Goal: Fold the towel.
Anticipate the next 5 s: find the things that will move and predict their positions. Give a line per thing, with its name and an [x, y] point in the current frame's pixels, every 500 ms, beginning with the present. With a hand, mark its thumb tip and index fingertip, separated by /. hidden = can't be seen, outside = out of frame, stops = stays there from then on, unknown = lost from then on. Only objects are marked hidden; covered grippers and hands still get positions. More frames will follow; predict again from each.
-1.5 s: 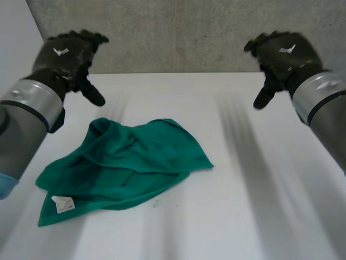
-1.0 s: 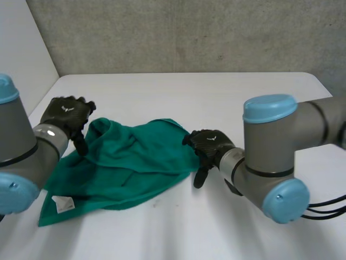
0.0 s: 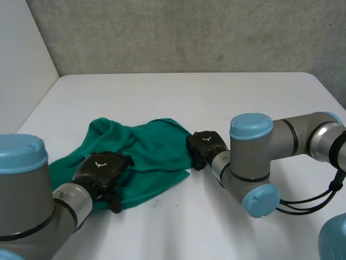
green towel: [121, 165] [150, 153] [179, 141] [181, 163] [182, 164] [182, 165] [181, 165] [185, 136] [189, 92] [179, 138] [176, 151]
left robot hand: [117, 210]/[132, 164] [111, 172]/[122, 138] [104, 133]/[112, 111] [93, 151]/[98, 136] [105, 151]/[113, 113] [118, 152]/[127, 122] [131, 154]/[140, 138] [127, 120]/[136, 108] [107, 94]/[114, 81] [107, 156]/[117, 125] [112, 178]/[126, 148]
right robot hand: [197, 167]/[192, 158] [239, 138]/[234, 128] [282, 108]/[276, 99] [298, 138]/[291, 130] [283, 138]/[272, 103] [281, 152]/[269, 120] [282, 168]/[271, 149] [282, 137]/[273, 124] [283, 88]/[276, 75] [272, 134]/[265, 121] [269, 152]/[262, 140]

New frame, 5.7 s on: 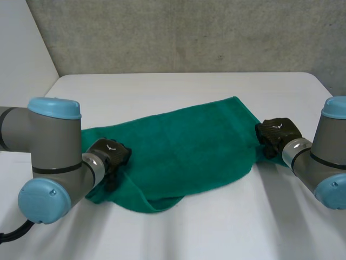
green towel: [176, 151] [177, 150] [194, 154] [190, 161] [191, 161] [196, 158] [195, 140] [195, 122] [197, 127] [198, 135] [197, 146]
left robot hand: [112, 188]/[125, 164] [109, 174]/[119, 157] [91, 167]/[102, 150] [106, 184]/[116, 157] [101, 188]/[106, 168] [81, 168]/[86, 151] [87, 147]/[91, 133] [93, 127]/[97, 115] [88, 127]/[91, 115] [87, 131]/[91, 119] [89, 137]/[94, 125]
right robot hand: [269, 156]/[261, 143] [271, 155]/[264, 142] [297, 155]/[287, 142] [289, 166]/[277, 153] [293, 176]/[280, 162] [309, 192]/[293, 178] [293, 166]/[281, 154] [277, 141]/[269, 131] [283, 163]/[275, 139] [291, 166]/[283, 142] [299, 157]/[290, 140]

